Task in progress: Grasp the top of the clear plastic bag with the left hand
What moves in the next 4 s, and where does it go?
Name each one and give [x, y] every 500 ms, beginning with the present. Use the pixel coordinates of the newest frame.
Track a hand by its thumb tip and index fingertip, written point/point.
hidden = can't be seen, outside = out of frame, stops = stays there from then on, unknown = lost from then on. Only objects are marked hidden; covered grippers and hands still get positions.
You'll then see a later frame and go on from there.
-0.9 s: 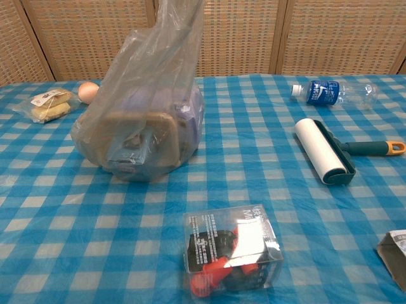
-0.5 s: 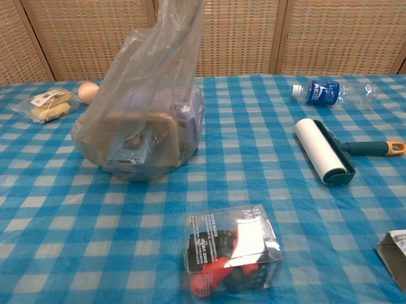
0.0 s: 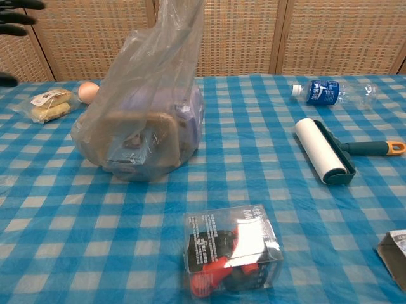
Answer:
clear plastic bag with containers: [143, 105] [143, 105] [147, 105] [147, 105] [148, 106] [150, 103] [153, 104] [152, 104] [147, 102]
black five-fingered left robot hand: [16, 82]/[28, 32] [108, 0]/[152, 0] [149, 0]/[195, 0] [138, 0]/[188, 0] [143, 0]/[199, 0] [184, 0]/[233, 0] [204, 0]/[250, 0] [211, 0]/[240, 0] outside

